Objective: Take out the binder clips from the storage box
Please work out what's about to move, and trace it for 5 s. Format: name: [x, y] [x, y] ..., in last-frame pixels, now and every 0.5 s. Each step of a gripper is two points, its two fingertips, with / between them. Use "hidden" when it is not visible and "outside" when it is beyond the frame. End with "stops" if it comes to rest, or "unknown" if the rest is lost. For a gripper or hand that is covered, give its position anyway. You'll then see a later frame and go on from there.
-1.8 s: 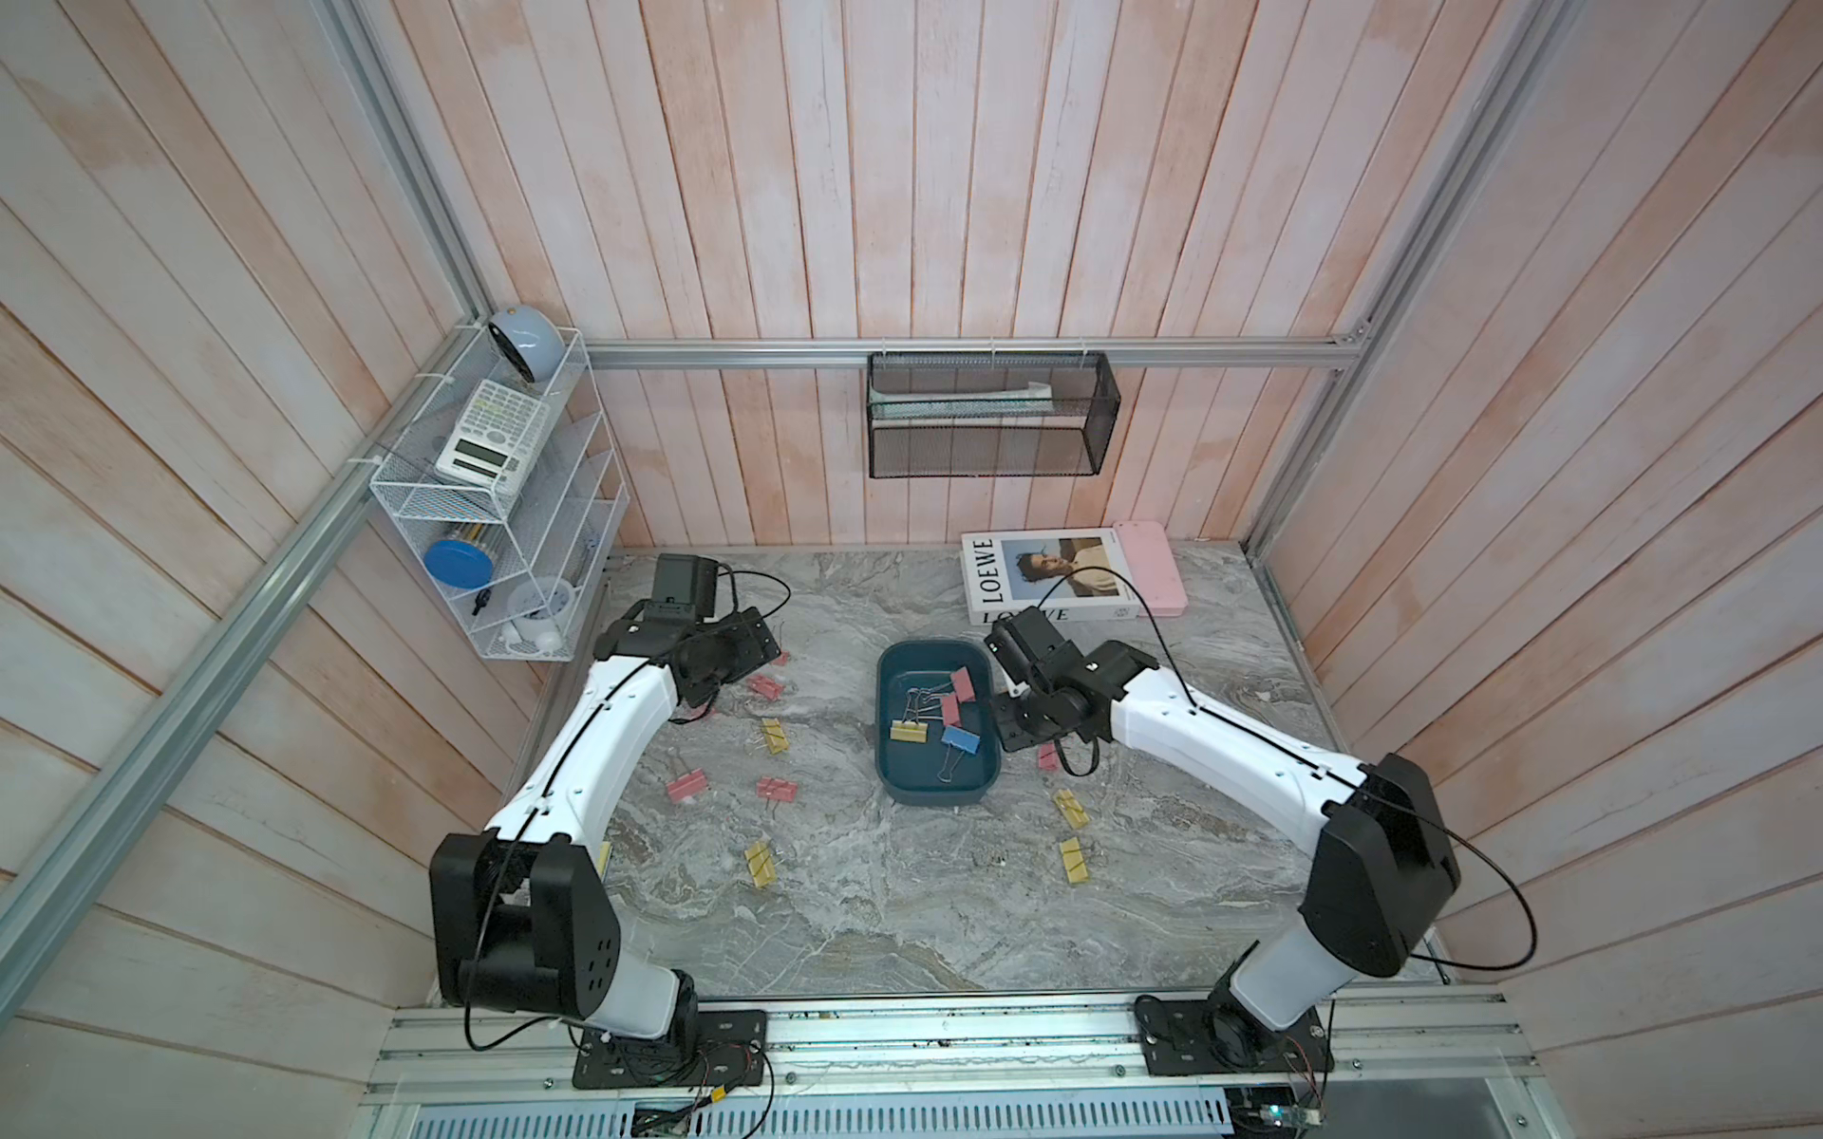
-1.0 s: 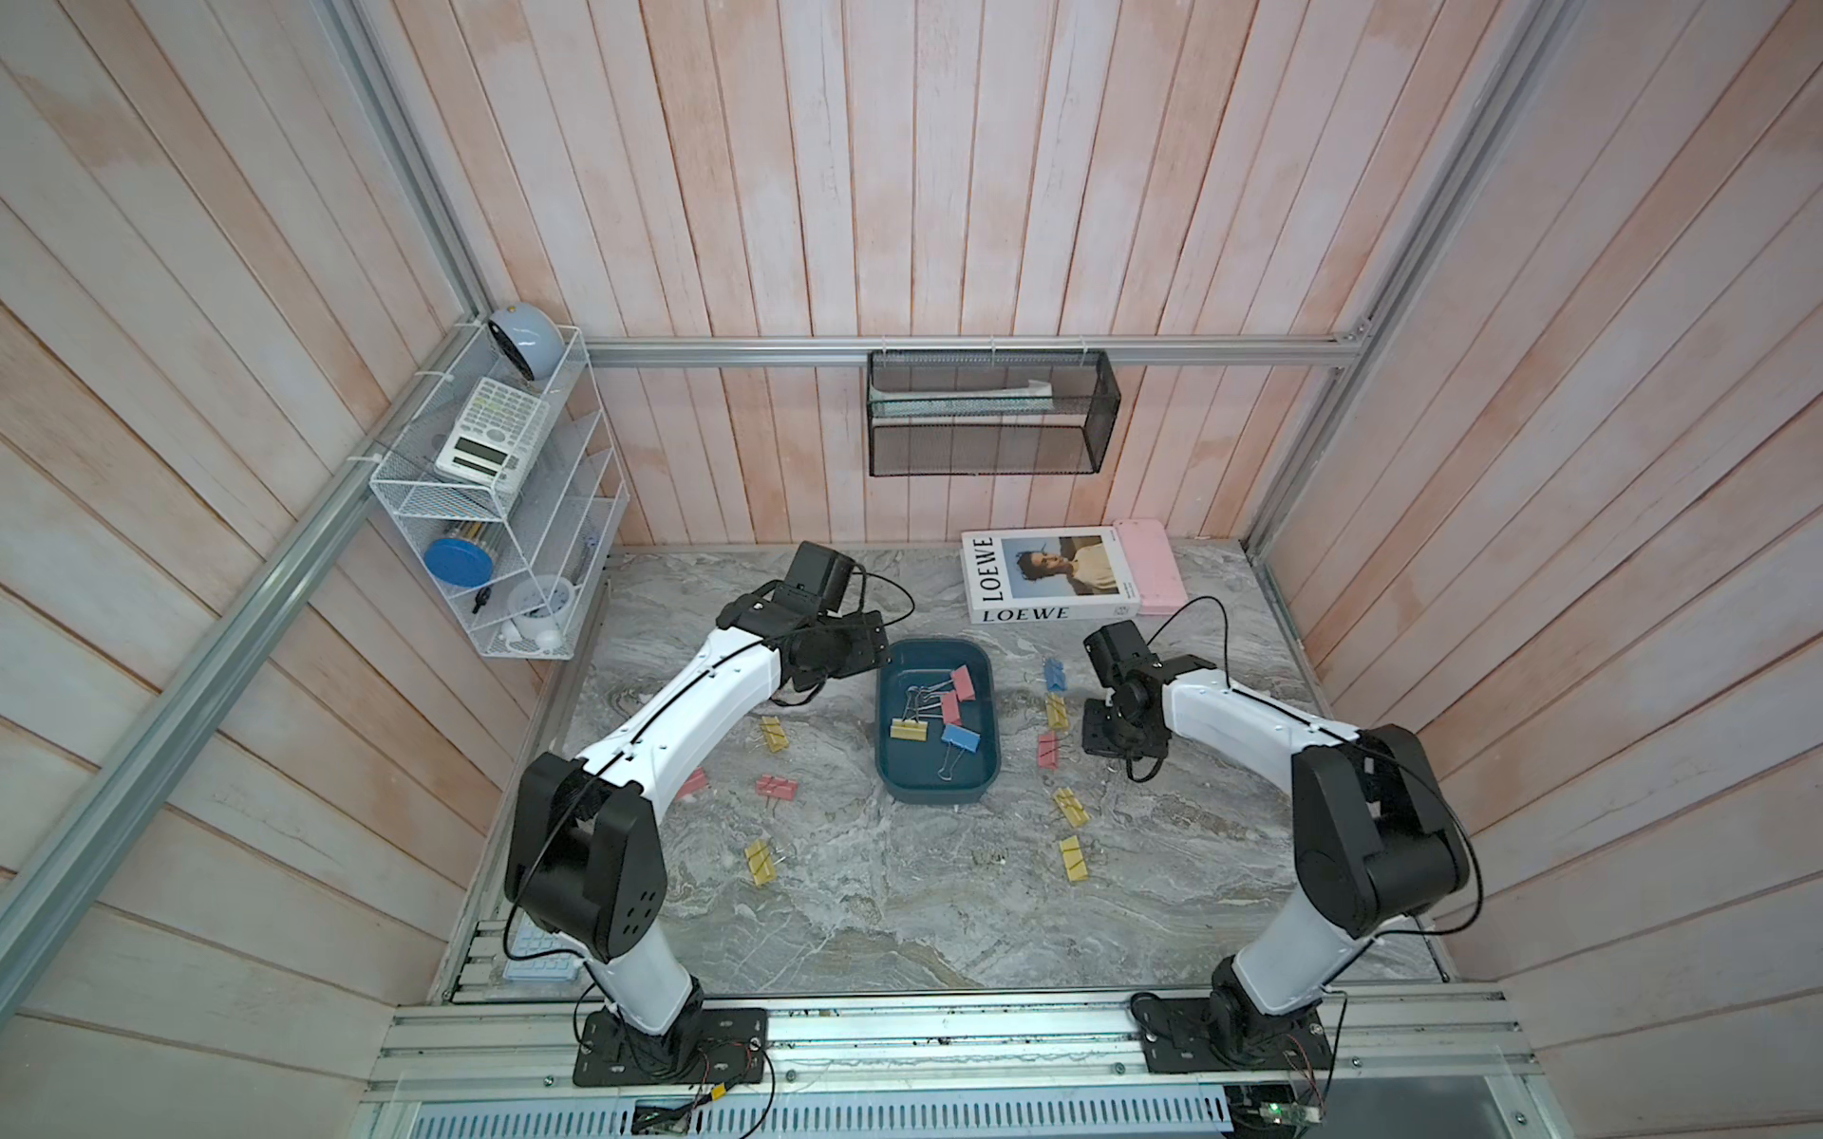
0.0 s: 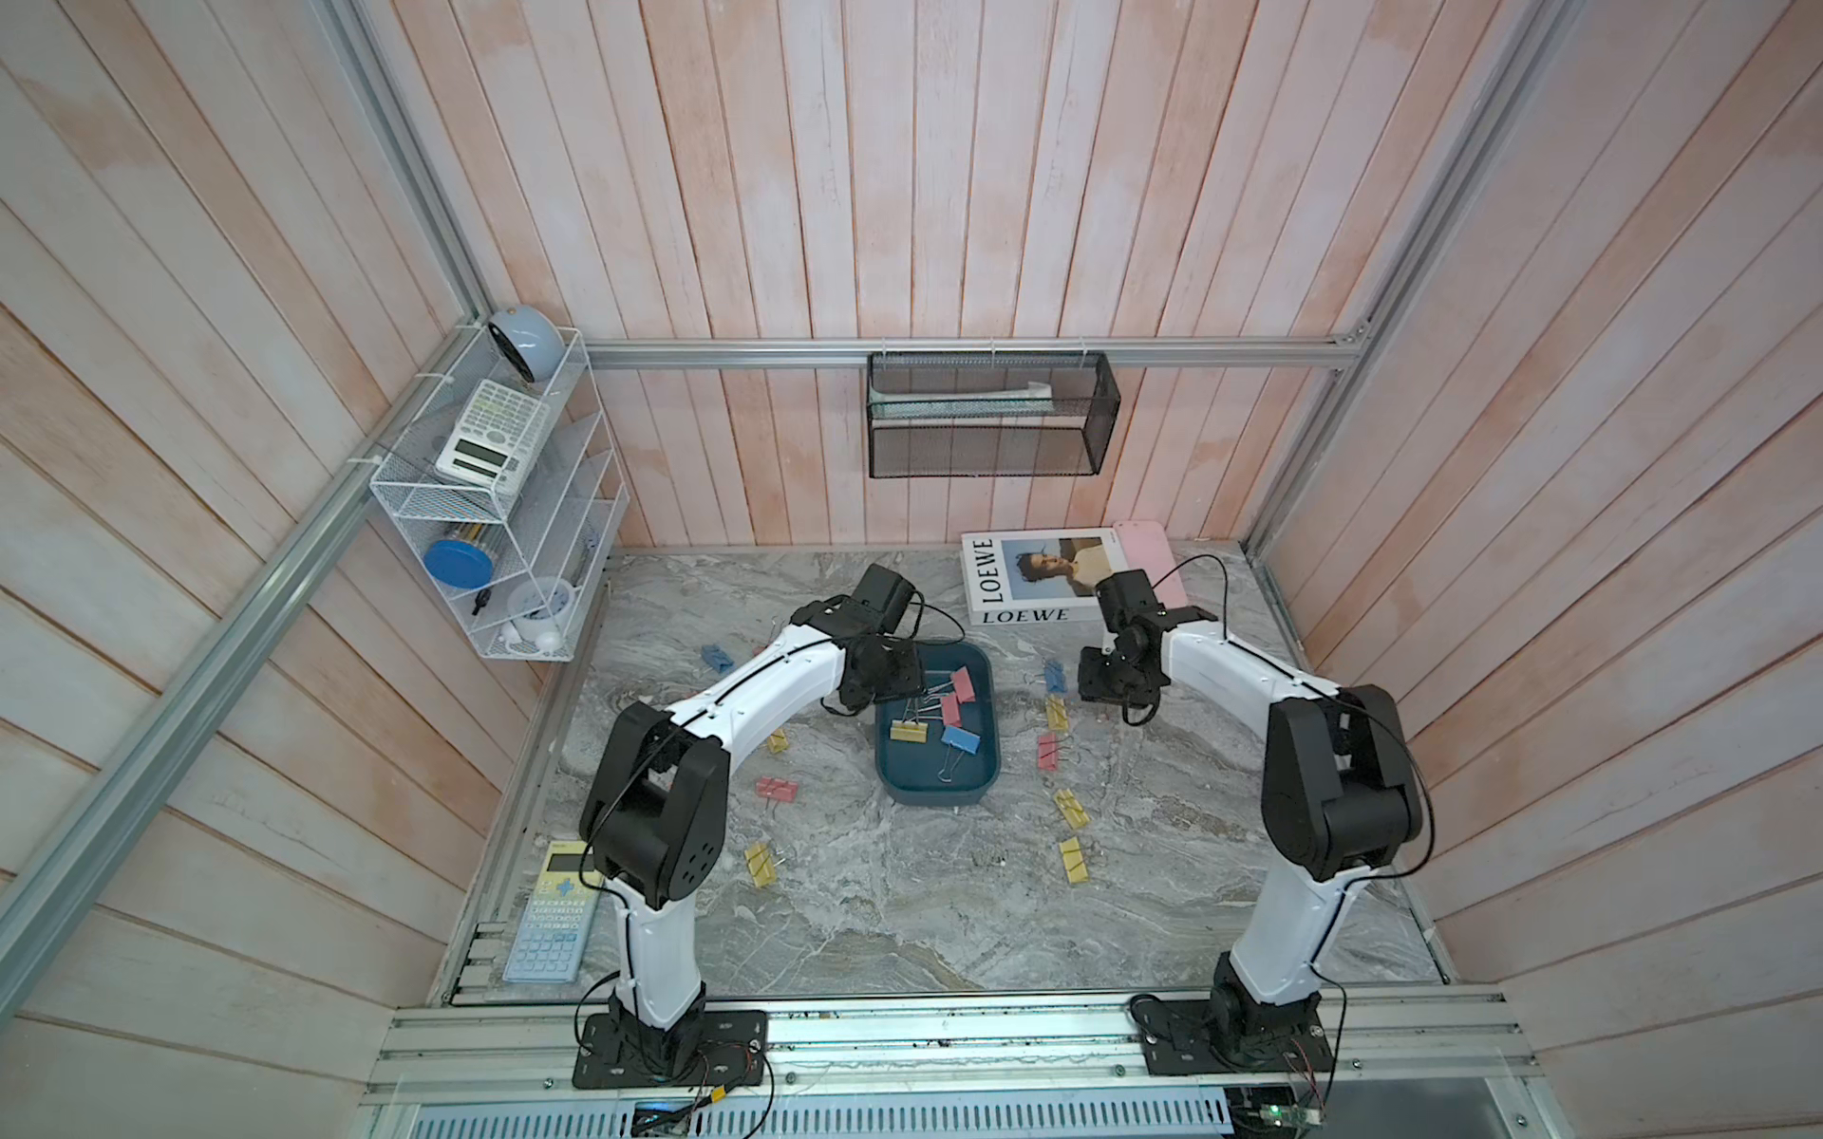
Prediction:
yellow binder clip: [909, 729] [909, 729] [900, 717] [891, 705] [849, 709] [749, 811] [689, 873] stops
robot's left gripper: [879, 693]/[922, 684] [919, 691]/[928, 690] [913, 707]/[920, 707] [913, 702]/[915, 702] [841, 668]/[844, 668] [713, 782]/[716, 781] [680, 846]/[683, 845] [655, 810]/[713, 770] [659, 798]/[717, 756] [660, 800]/[719, 758] [655, 789]/[720, 742]
robot's right gripper: [1086, 691]/[1113, 695] [1088, 693]/[1156, 709] [1093, 704]/[1162, 721] [1082, 707]/[1151, 722] [1025, 686]/[1092, 690] [961, 677]/[1026, 671] [931, 696]/[993, 685] [919, 717]/[955, 708] [905, 722]/[927, 712] stops

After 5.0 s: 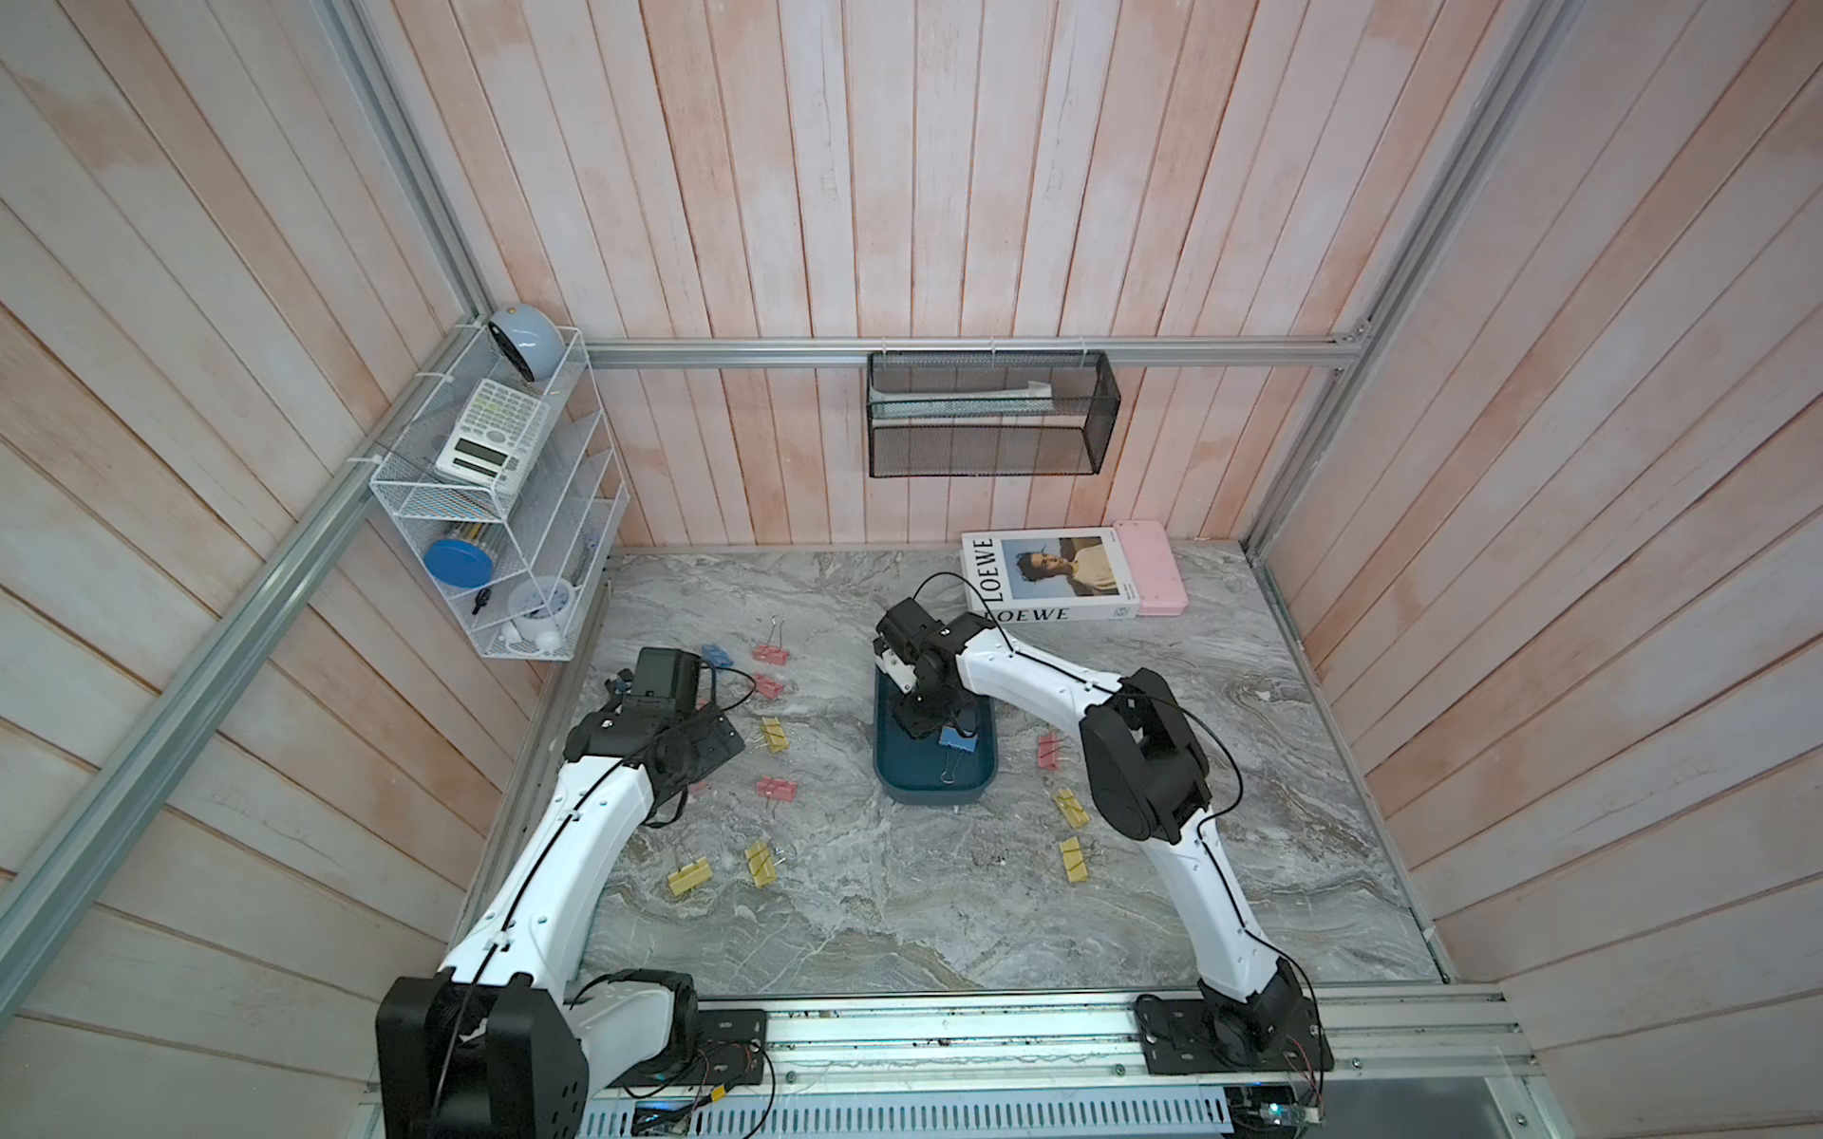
pink binder clip: hidden hidden [943, 718] [939, 709] [991, 695] [1106, 747] [1110, 766] [1114, 783] stops
robot's left gripper: [655, 789]/[720, 742] [650, 760]/[713, 709] [651, 758]/[713, 707] [660, 754]/[721, 704] [716, 726]/[776, 683] [816, 692]/[879, 666] [862, 708]/[922, 696] [912, 704]/[940, 704] [933, 697]/[951, 698] [942, 691]/[958, 692] [942, 711]/[959, 713]
robot's right gripper: [910, 730]/[922, 723] [908, 723]/[919, 716] [907, 719]/[917, 712] [911, 714]/[913, 713] [965, 655]/[967, 654] [1111, 733]/[1114, 733] [1105, 759]/[1108, 759] [1101, 722]/[1131, 724] [1104, 713]/[1159, 718] [1102, 721]/[1169, 729] [1100, 722]/[1167, 731]

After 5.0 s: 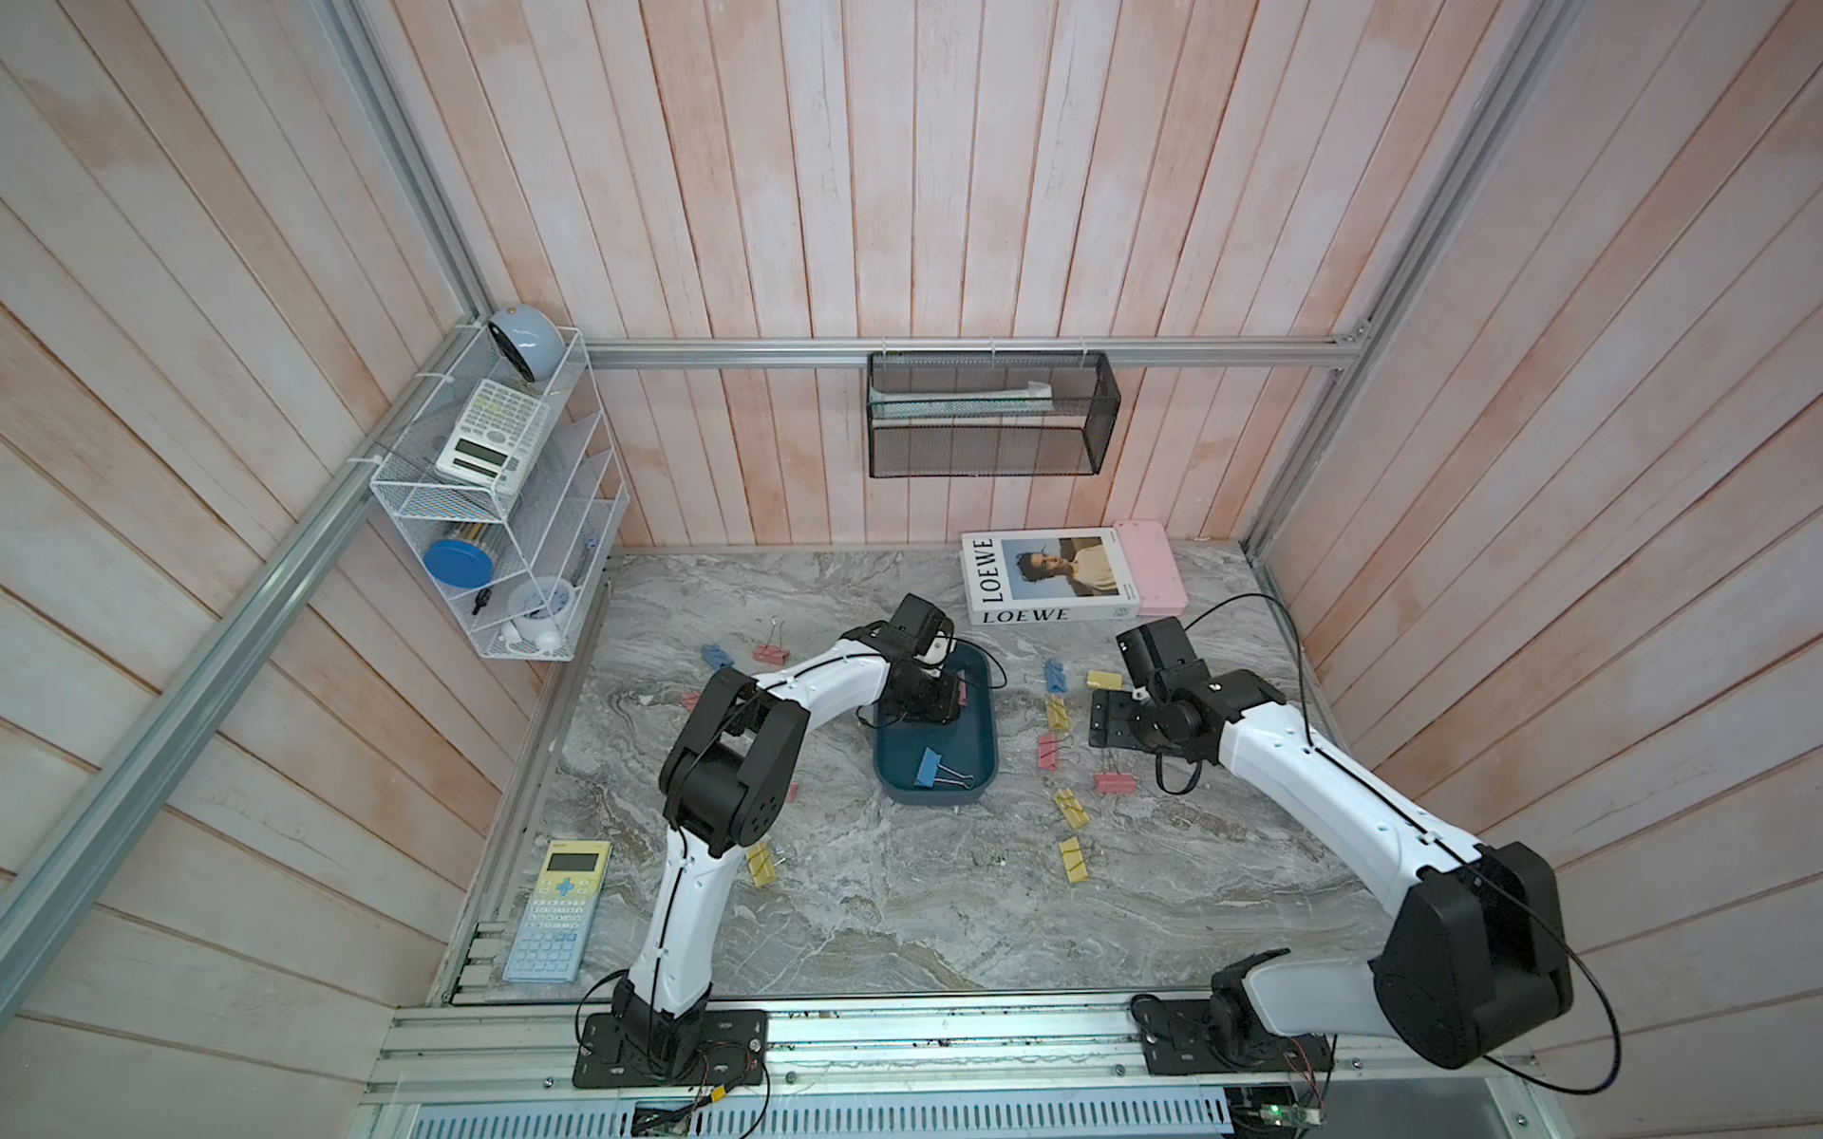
pink binder clip: [960, 686] [954, 686] [955, 693] [956, 718] [954, 737] hidden [949, 743] [949, 743] [950, 743] [946, 749] [921, 730]
robot's left gripper: [942, 713]/[958, 714] [929, 675]/[948, 675] [924, 685]/[948, 685] [938, 712]/[962, 713] [929, 726]/[947, 728] [939, 762]/[942, 763] [925, 747]/[938, 746] [920, 727]/[935, 720] [918, 736]/[932, 728] [922, 733]/[923, 732] [910, 717]/[911, 716]

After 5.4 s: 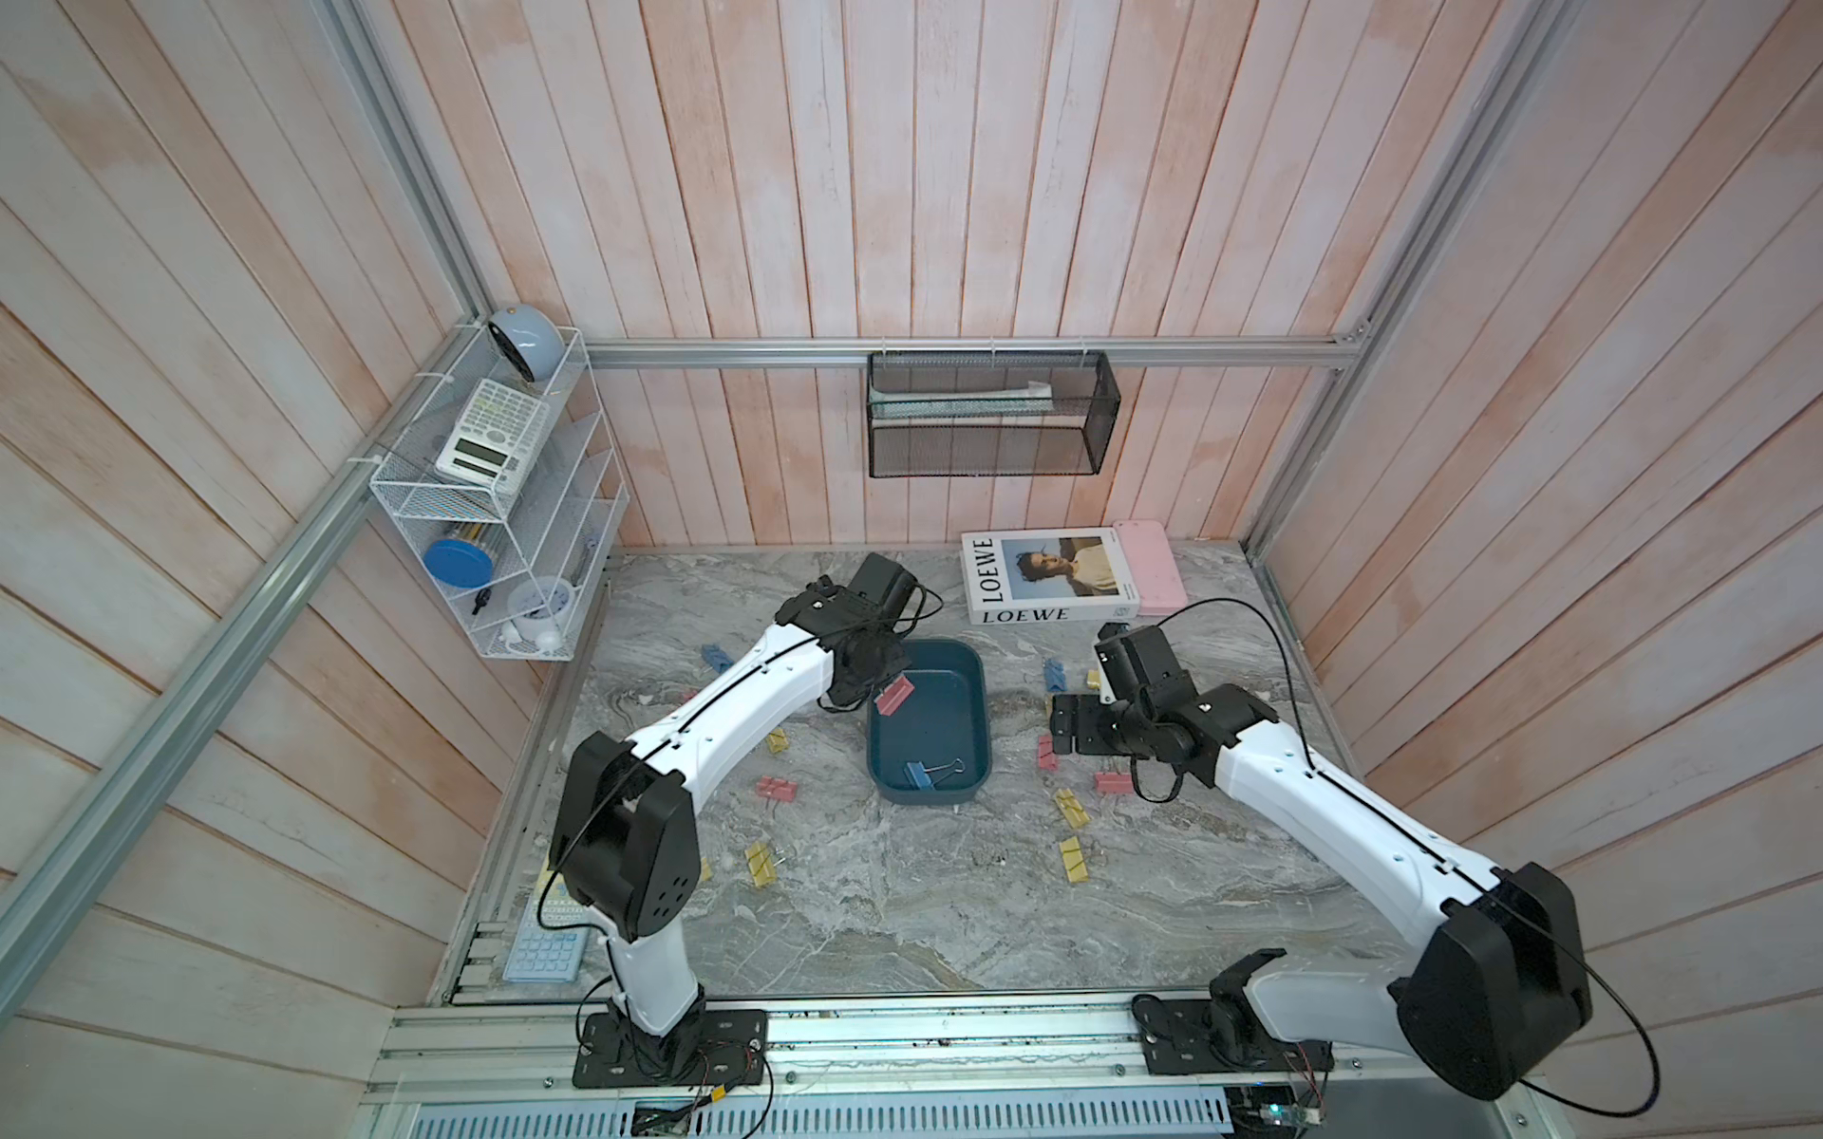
pink binder clip: [892, 695] [788, 768] [731, 810] stops
blue binder clip: [920, 775] [920, 775] [920, 775] [920, 775] [920, 775] [920, 775] [925, 777] [918, 770] [916, 744] [912, 713] [906, 695]
robot's left gripper: [871, 674]/[873, 672] [730, 770]/[731, 769] [715, 801]/[717, 799] [724, 786]/[726, 785] [711, 799]/[713, 798] [691, 763]/[736, 739] [681, 748]/[748, 709] [691, 741]/[757, 702] [702, 734]/[767, 695] [705, 735]/[770, 696] [722, 714]/[786, 676]
robot's right gripper: [1052, 723]/[1123, 724] [1003, 723]/[1072, 716] [989, 728]/[1057, 717] [985, 726]/[1054, 714] [966, 723]/[1034, 709] [961, 734]/[1007, 723] [982, 729]/[987, 728] [996, 715]/[1002, 715] [1009, 738]/[1015, 739] [988, 751]/[994, 751] [966, 728]/[990, 728]

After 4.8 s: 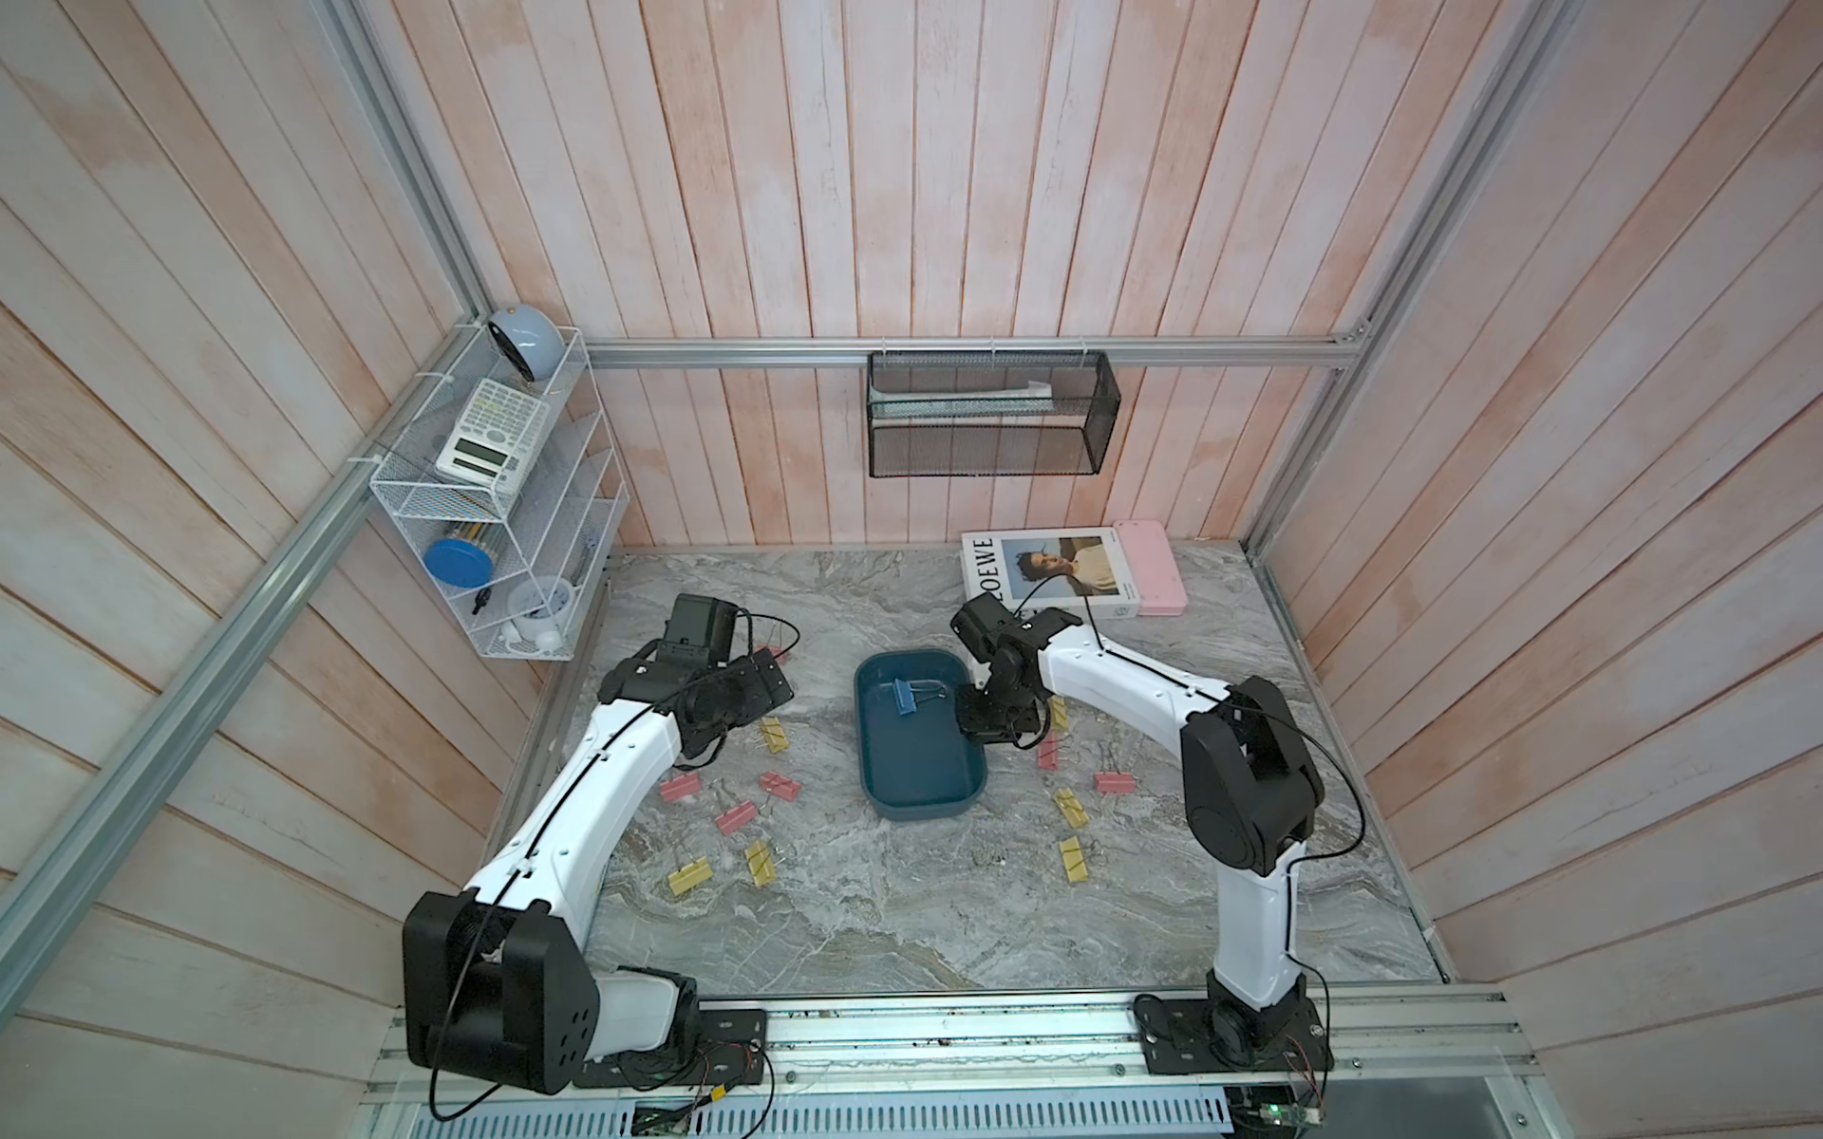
blue binder clip: [906, 695] [906, 695] hidden hidden hidden hidden hidden hidden hidden hidden [1154, 729]
robot's left gripper: [715, 725]/[780, 687] [722, 707]/[787, 669] [717, 703]/[783, 665] [714, 704]/[780, 666] [714, 708]/[781, 670] [714, 713]/[780, 676] [712, 713]/[779, 675] [737, 701]/[802, 665] [778, 673]/[842, 642] [768, 678]/[833, 647] [640, 700]/[703, 655]
robot's right gripper: [971, 740]/[982, 740] [944, 696]/[974, 693] [893, 709]/[928, 698] [878, 705]/[920, 690] [871, 737]/[915, 721] [889, 744]/[917, 732] [909, 736]/[911, 735] [958, 677]/[960, 676] [1143, 718]/[1145, 719] [1139, 743]/[1152, 745] [1150, 670]/[1224, 689]

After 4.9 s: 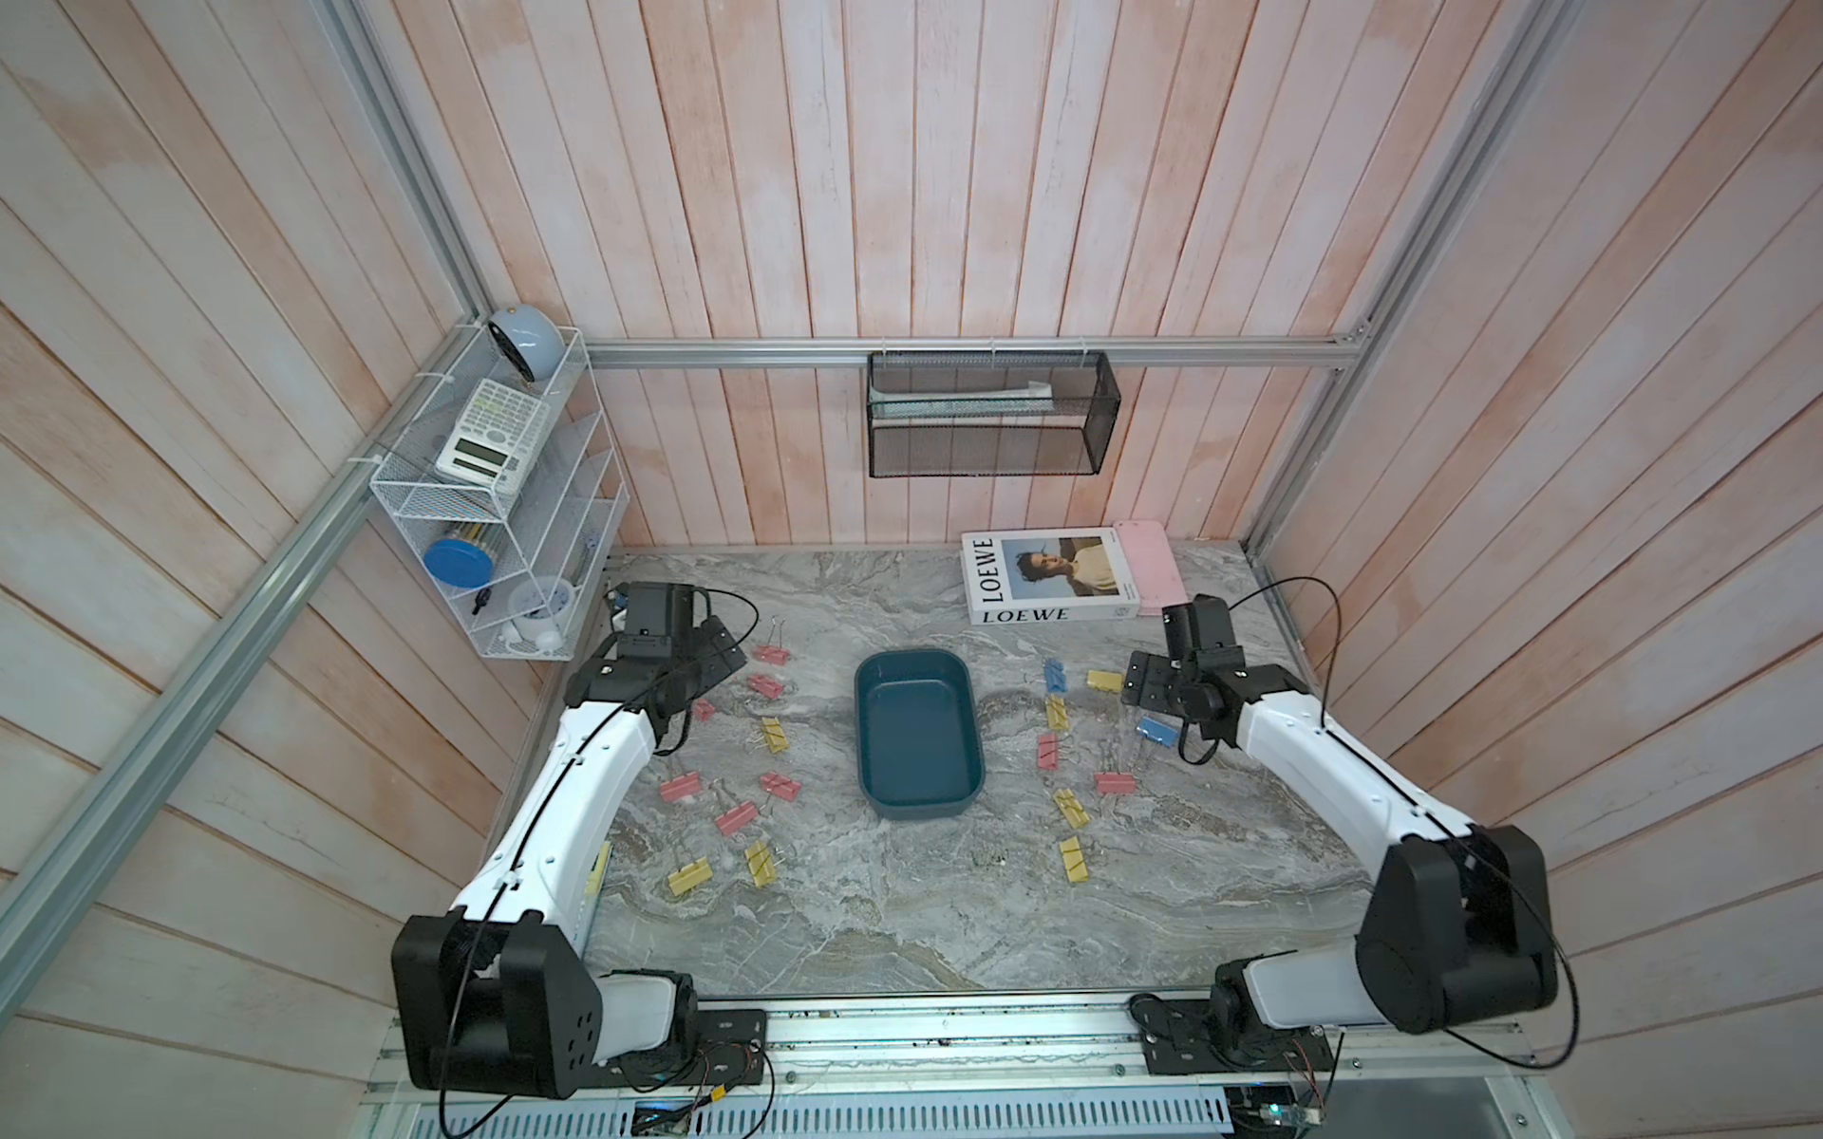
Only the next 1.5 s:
robot's left gripper: [663, 690]/[726, 647] [607, 740]/[672, 703] [641, 712]/[709, 691] [647, 703]/[715, 685]

